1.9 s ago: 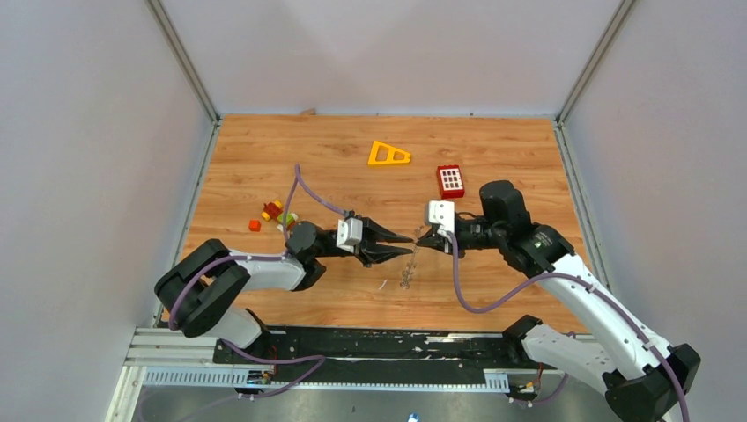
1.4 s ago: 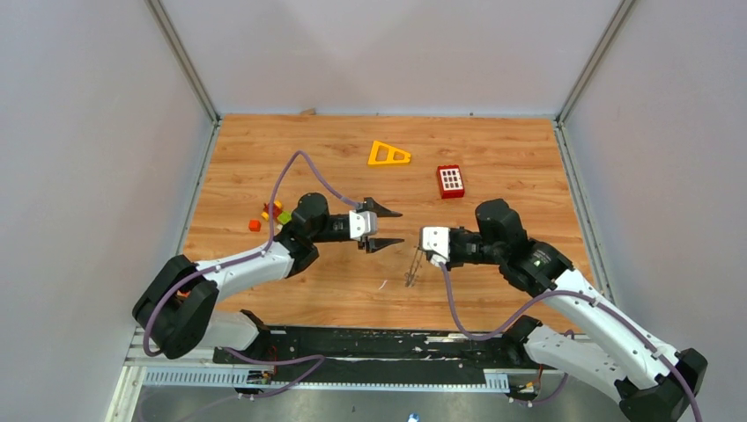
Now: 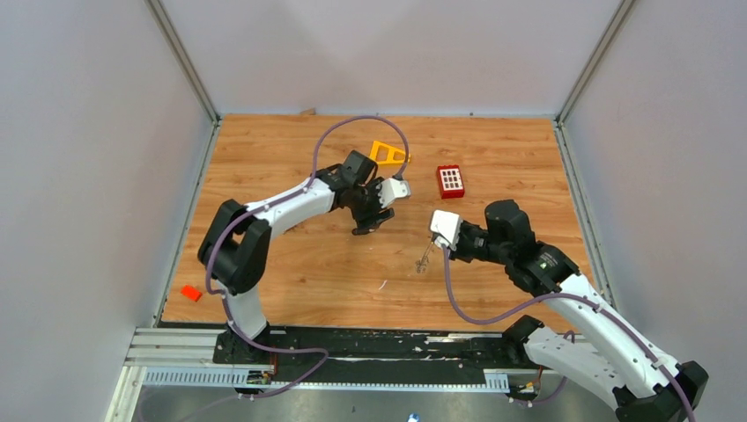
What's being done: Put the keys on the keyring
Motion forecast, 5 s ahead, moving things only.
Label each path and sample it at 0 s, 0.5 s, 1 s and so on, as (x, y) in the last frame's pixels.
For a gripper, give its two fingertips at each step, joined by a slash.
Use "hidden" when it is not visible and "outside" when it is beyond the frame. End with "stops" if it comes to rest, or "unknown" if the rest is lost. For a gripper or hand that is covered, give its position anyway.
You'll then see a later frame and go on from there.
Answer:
robot's left gripper: (372, 209)/(377, 227) (368, 219)/(373, 233) (368, 224)/(372, 235) (372, 227)/(374, 232) (373, 231)/(373, 231) (371, 238)/(371, 238) (370, 235)/(372, 240) (368, 233)/(372, 246) stops

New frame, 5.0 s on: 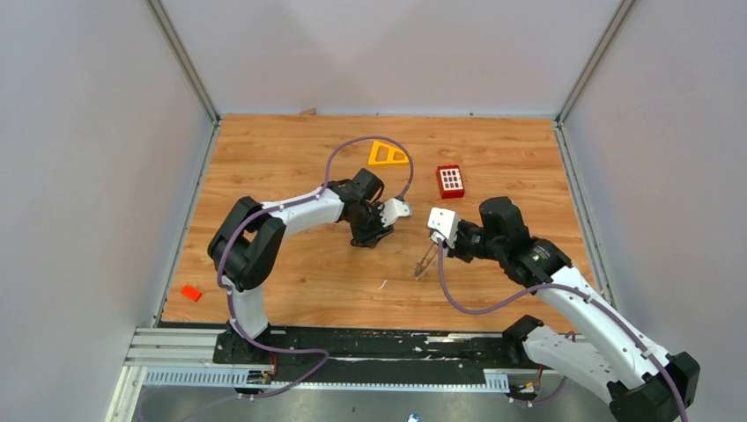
large wire keyring with keys: (426, 259) (426, 259) (426, 259) (426, 259) (426, 259) (426, 258) (423, 257) (418, 255) (409, 249) (401, 252) (400, 252)
small dark key: (362, 244) (362, 244) (362, 244) (362, 244) (361, 246) (362, 245) (368, 238) (375, 241) (388, 243) (395, 246) (398, 243)
robot's left gripper: (371, 238)/(374, 247) (371, 238)/(374, 247) (371, 240)/(373, 246) (371, 241)/(372, 246) (371, 245)/(371, 247) (372, 246)/(372, 246) (374, 233)/(374, 233) (377, 242)/(377, 242) (391, 237)/(391, 237) (397, 242)/(397, 242) (401, 236)/(401, 236)
robot's right gripper: (436, 242)/(436, 240) (436, 242)/(436, 240) (436, 242)/(436, 240) (436, 242)/(436, 241) (436, 242)/(436, 241) (436, 242)/(436, 241) (434, 242)/(435, 241) (424, 237)/(425, 235) (414, 226)/(414, 225) (407, 236)/(407, 234) (406, 234)/(406, 233)

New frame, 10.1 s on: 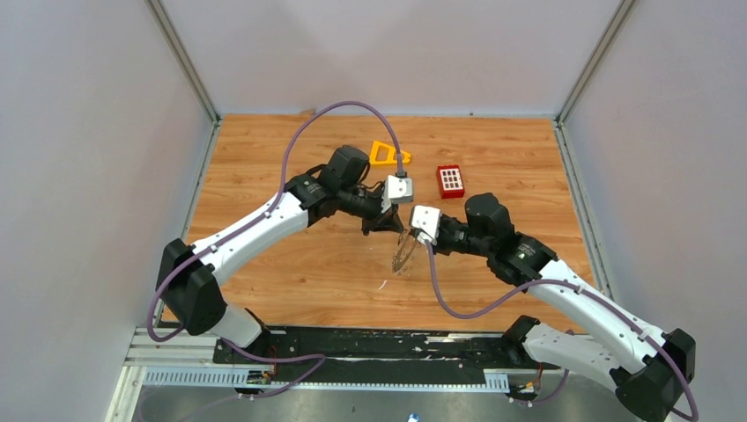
small dark key: (400, 237) (402, 237) (401, 240) (397, 246) (396, 245) (397, 245) (397, 243) (391, 243) stops
robot's left gripper: (401, 229)/(401, 229) (402, 232)/(402, 232) (399, 224)/(398, 235) (399, 217)/(396, 236) (403, 224)/(401, 235) (403, 234)/(403, 235) (402, 235)/(402, 235) (394, 231)/(394, 231) (389, 237)/(389, 237) stops

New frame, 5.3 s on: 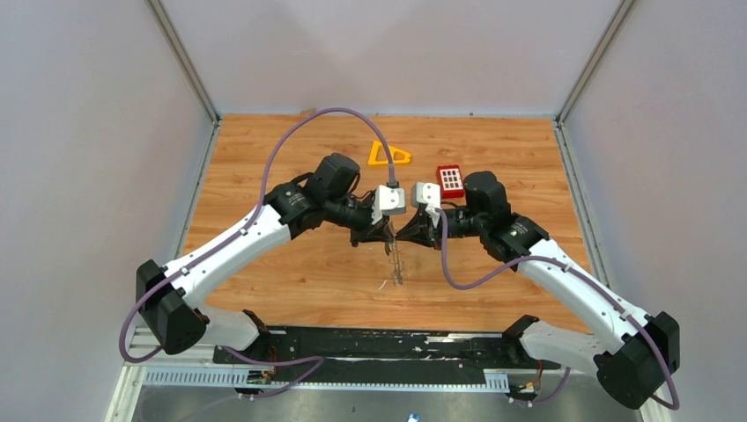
small dark key: (388, 247) (386, 239) (386, 234) (389, 233) stops
robot's left gripper: (393, 241)/(393, 241) (385, 217)/(386, 238) (389, 216)/(390, 226) (390, 223)/(390, 224) (393, 228)/(393, 228) (393, 232)/(393, 232) (395, 234)/(395, 234) (394, 227)/(393, 238) (395, 218)/(393, 236) (397, 223)/(396, 231) (397, 229)/(397, 229)

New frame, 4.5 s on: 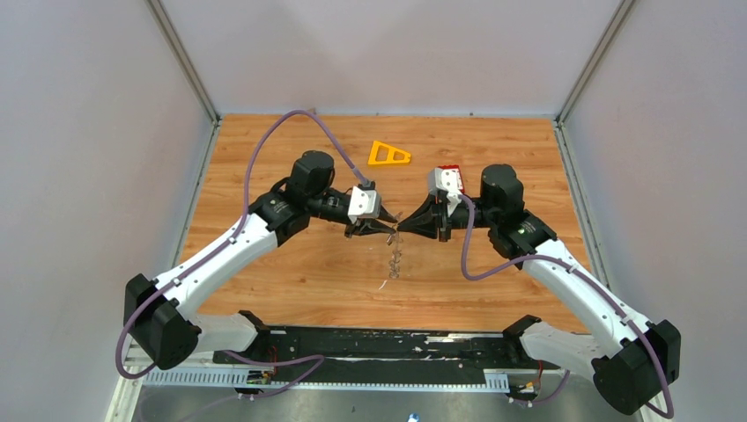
large wire keyring with keys: (396, 245) (396, 244) (385, 246) (380, 245) (375, 244) (379, 247) stops
small dark key: (391, 238) (391, 238) (381, 239) (373, 237) (367, 235) (370, 238) (371, 239) (371, 240) (370, 240) (372, 238) (374, 235)
robot's left gripper: (397, 224)/(396, 231) (396, 229)/(396, 229) (386, 230)/(386, 230) (377, 223)/(377, 223) (372, 225)/(372, 225) (374, 228)/(374, 228) (376, 231)/(376, 231) (375, 231)/(375, 231) (375, 231)/(375, 231) (375, 233)/(375, 233) (372, 215)/(376, 229)
robot's right gripper: (397, 227)/(397, 226) (397, 227)/(397, 225) (399, 232)/(402, 207) (395, 229)/(398, 205) (387, 230)/(386, 213) (381, 221)/(380, 210) (379, 224)/(378, 217) (377, 225)/(377, 222) (376, 228)/(375, 225) (376, 229)/(375, 228) (381, 226)/(381, 224)

